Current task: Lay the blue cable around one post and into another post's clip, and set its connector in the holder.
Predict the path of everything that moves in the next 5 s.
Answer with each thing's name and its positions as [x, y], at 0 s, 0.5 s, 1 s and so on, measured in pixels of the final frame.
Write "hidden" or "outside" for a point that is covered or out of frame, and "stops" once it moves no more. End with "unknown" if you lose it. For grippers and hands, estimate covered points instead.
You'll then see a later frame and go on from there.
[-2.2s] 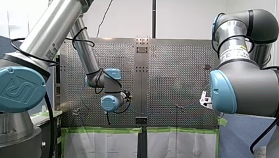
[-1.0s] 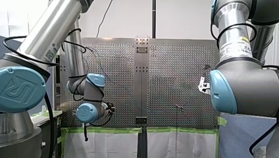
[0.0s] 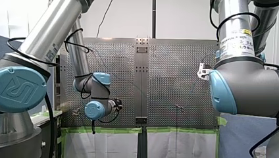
robot's right gripper: [207, 75] [209, 60] [212, 62] [213, 65] [212, 67] [210, 66] stops

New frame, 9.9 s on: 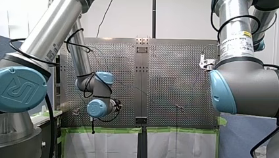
robot's right gripper: [207, 67] [208, 67] [207, 66] [206, 66] [206, 66] [206, 67] [206, 66] [205, 66] [204, 66] [202, 67] [202, 68]

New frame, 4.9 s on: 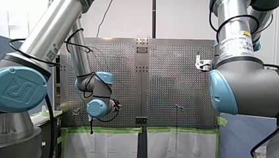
robot's left gripper: [117, 105] [117, 106] [116, 106] [116, 106] [116, 106] [118, 105] [120, 103] [115, 104] [110, 105] [112, 105] [113, 105]
robot's right gripper: [202, 68] [202, 69] [201, 68] [201, 70] [194, 74] [185, 75] [176, 68] [165, 85] [168, 93] [167, 94] [159, 101]

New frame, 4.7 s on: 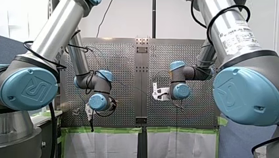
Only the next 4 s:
robot's right gripper: [164, 96] [156, 103] stops

